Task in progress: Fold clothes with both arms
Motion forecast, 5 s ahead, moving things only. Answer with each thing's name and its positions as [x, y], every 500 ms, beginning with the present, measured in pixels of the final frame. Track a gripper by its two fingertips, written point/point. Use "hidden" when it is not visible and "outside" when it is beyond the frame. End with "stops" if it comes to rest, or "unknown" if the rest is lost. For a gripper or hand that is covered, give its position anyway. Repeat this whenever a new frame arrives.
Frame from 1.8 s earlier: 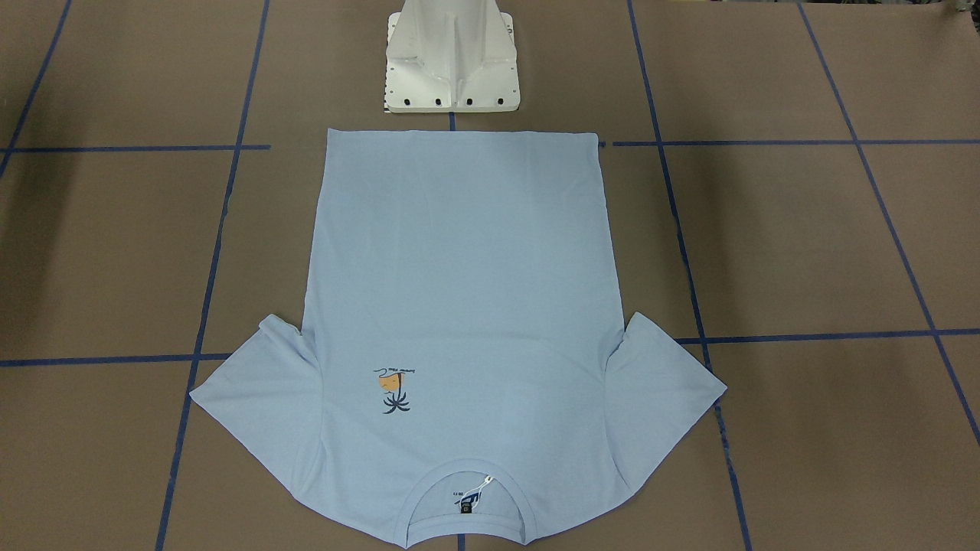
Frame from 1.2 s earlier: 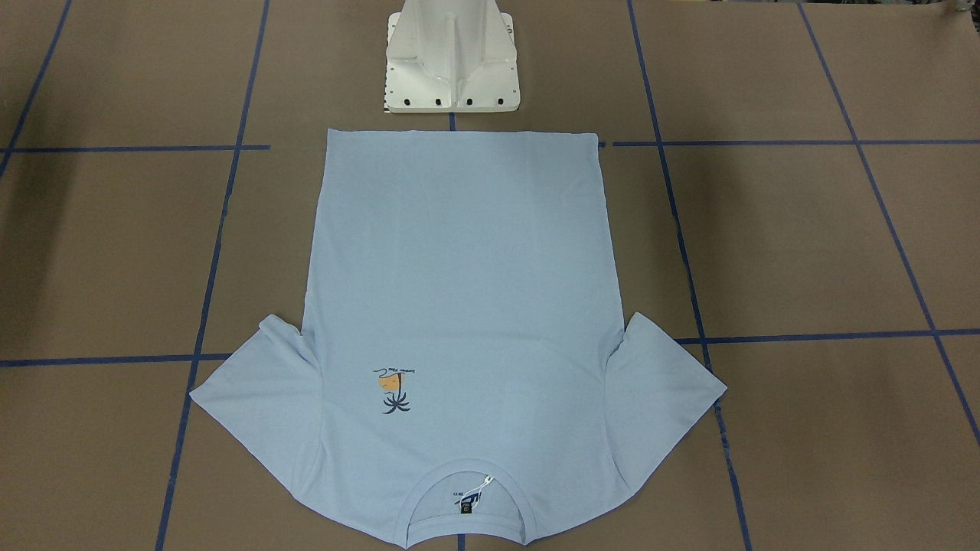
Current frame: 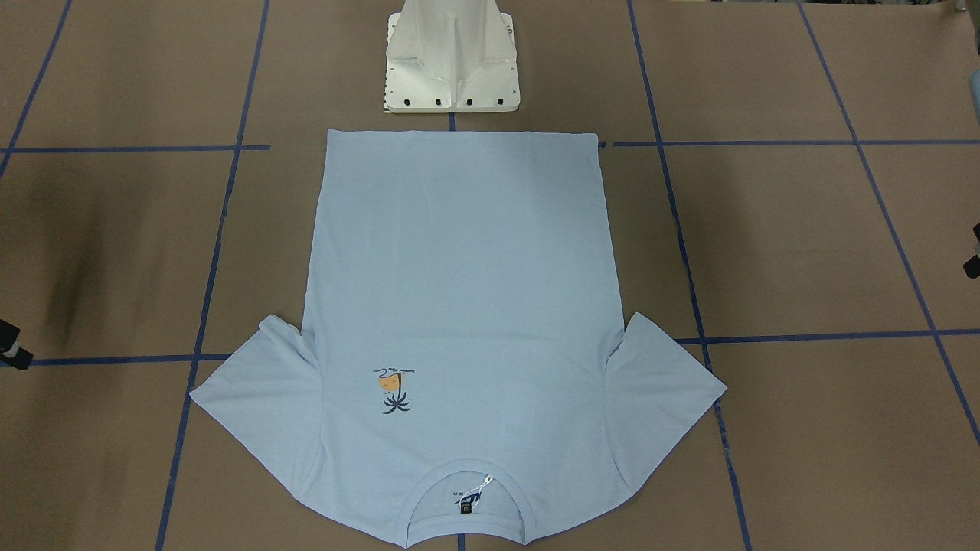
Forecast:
robot's left gripper: outside/[972, 275] outside/[949, 281] outside/[948, 280] outside/[949, 278] outside/[951, 276] outside/[951, 277] outside/[951, 277] outside/[953, 277] outside/[954, 277] outside/[952, 282] [946, 331]/[881, 318]
robot's right gripper: [27, 362]/outside [160, 376]/[104, 386] [215, 384]/[159, 393] [221, 386]/[170, 394] [222, 390]/[186, 396] [219, 394]/[213, 395] [236, 387]/[235, 387] [324, 378]/[323, 378] [389, 420]/[388, 420] [414, 423]/[376, 427] [396, 387]/[334, 389]

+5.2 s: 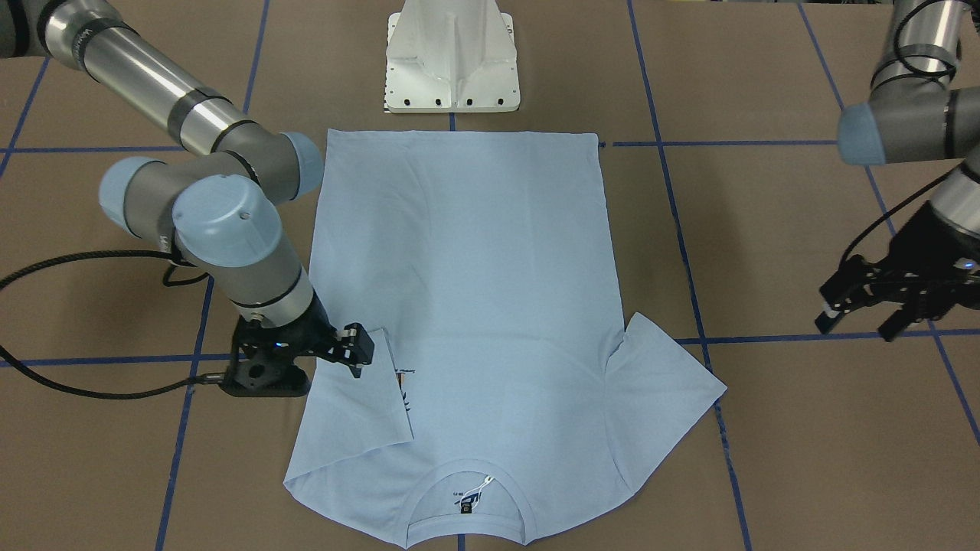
robot's left gripper: [886, 338]/[826, 329] [756, 355]/[705, 361] [743, 385]/[696, 397] [749, 393]/[702, 403] [746, 394]/[701, 402] [743, 389]/[697, 397] [741, 388]/[696, 396] [736, 389]/[697, 396] [727, 392]/[703, 396] [706, 391]/[704, 391] [674, 389]/[673, 389]
robot's right gripper: [359, 373]/[296, 373] [284, 352]/[216, 347] [269, 342]/[200, 337] [272, 340]/[203, 336] stops

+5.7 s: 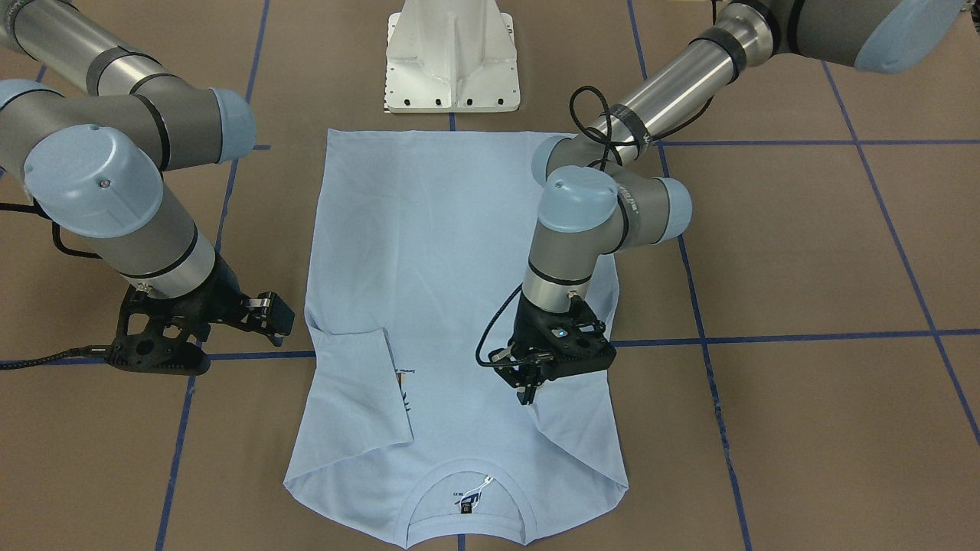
light blue T-shirt: [461, 337] [460, 337] [459, 337] [459, 337] [459, 337] [459, 337] [459, 337] [464, 342] [469, 347] stops
robot's left gripper: [526, 401]/[525, 401] [524, 391]/[491, 396] [552, 404]/[495, 412] [614, 454]/[557, 464] [625, 479]/[569, 491] [625, 487]/[582, 496] [613, 501]/[611, 502] [644, 521]/[641, 521] [662, 520]/[632, 525] [661, 505]/[597, 511] [627, 436]/[569, 431]
robot's right gripper: [278, 339]/[210, 335] [275, 339]/[208, 335] [276, 339]/[208, 335] [275, 339]/[208, 335] [273, 341]/[206, 336] [271, 342]/[205, 337] [271, 343]/[205, 337] [272, 343]/[205, 337] [271, 343]/[204, 337] [272, 342]/[205, 336] [272, 303]/[207, 299]

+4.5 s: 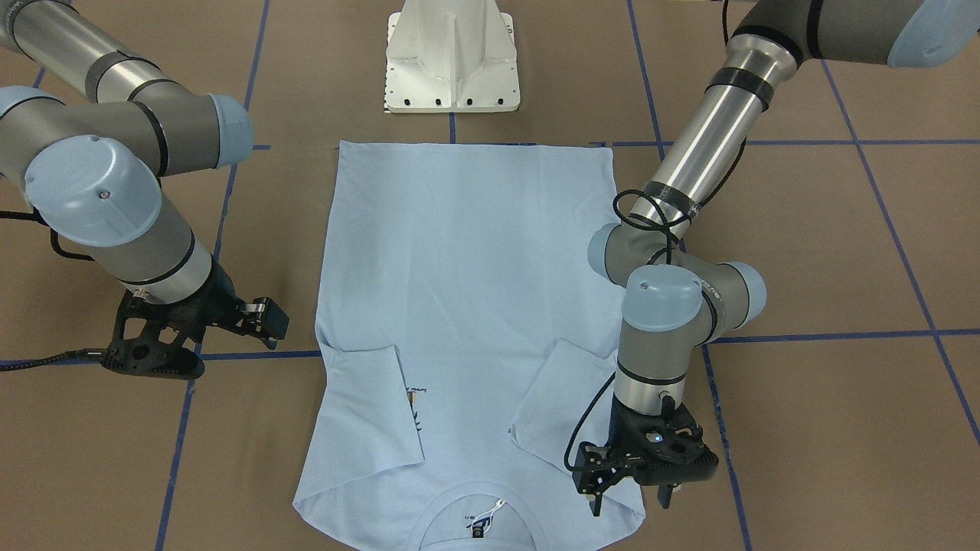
robot's left gripper: [662, 506]/[599, 512] [627, 439]/[568, 433] [652, 353]/[596, 342] [694, 277]/[640, 265] [698, 257]/[644, 243] [691, 258]/[638, 243] [687, 260]/[633, 245] [684, 265]/[631, 250] [680, 271]/[627, 256] [682, 245]/[630, 233] [646, 187]/[599, 183]
robot's right gripper: [272, 342]/[205, 336] [272, 304]/[207, 301] [288, 228]/[228, 226] [330, 170]/[276, 169] [359, 147]/[310, 145] [369, 150]/[323, 149] [367, 153]/[326, 152] [357, 155]/[339, 154] [352, 153]/[350, 153] [360, 143]/[358, 143] [363, 143]/[361, 143]

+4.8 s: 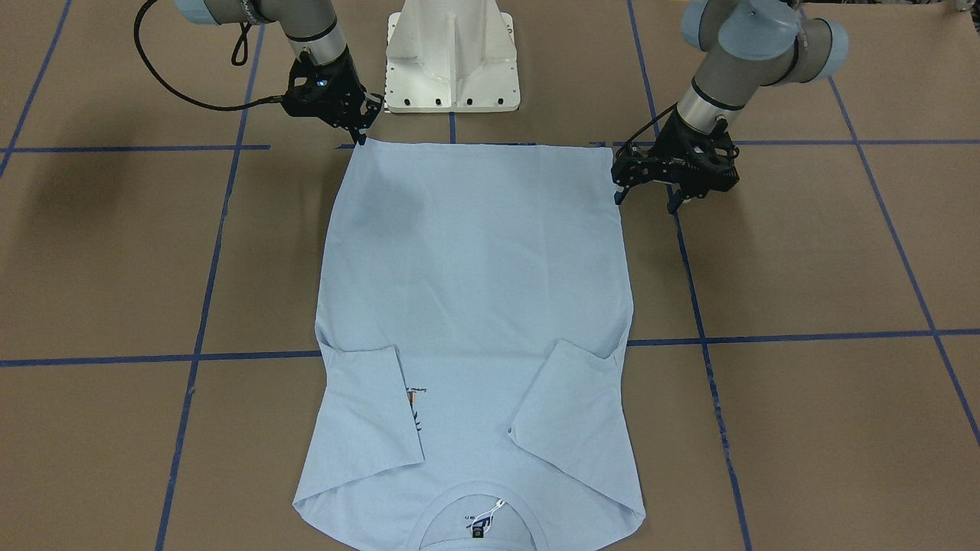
robot's left gripper: [667, 212]/[618, 203] [632, 175]/[587, 174] [629, 169]/[585, 169] [628, 166]/[585, 165] [622, 160]/[582, 159] [613, 161]/[589, 160] [610, 157]/[592, 157] [609, 152]/[591, 152] [606, 152]/[590, 152] [595, 151]/[592, 151] [582, 136]/[581, 136]

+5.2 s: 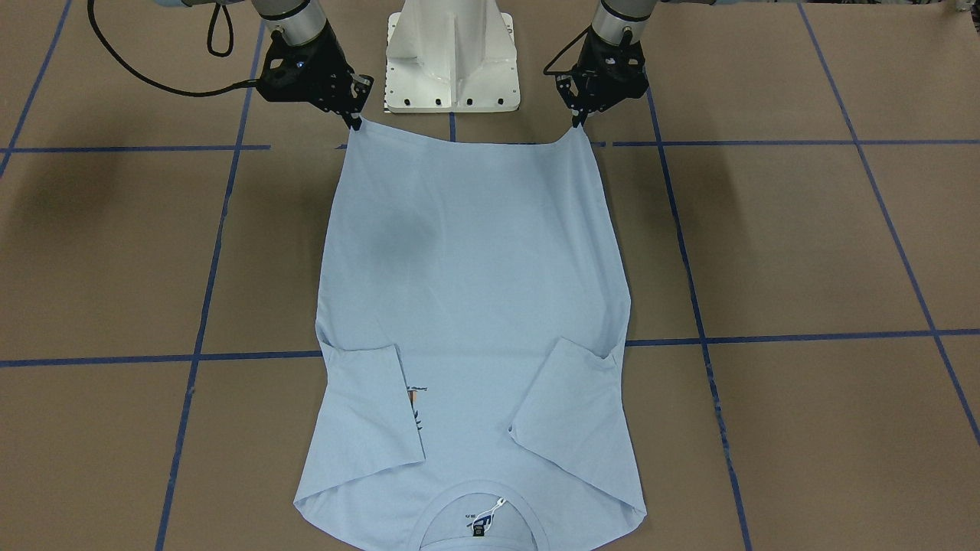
light blue T-shirt: [473, 349] [464, 308] [455, 268] [449, 251] [450, 295] [452, 319] [453, 323] [454, 327] [457, 332] [461, 337] [462, 340]
robot's left gripper: [577, 127]/[576, 127] [562, 79]/[561, 78] [562, 29]/[561, 29] [565, 45]/[564, 45] [579, 148]/[578, 148] [594, 197]/[593, 197] [629, 276]/[628, 276] [628, 336]/[627, 336] [619, 374]/[618, 374] [634, 390]/[633, 390] [630, 389]/[629, 389]
robot's right gripper: [358, 129]/[356, 129] [327, 72]/[325, 72] [304, 41]/[303, 41] [304, 68]/[303, 68] [313, 153]/[312, 153] [294, 241]/[293, 240] [286, 314]/[285, 314] [293, 353]/[292, 353] [293, 370]/[292, 370] stops

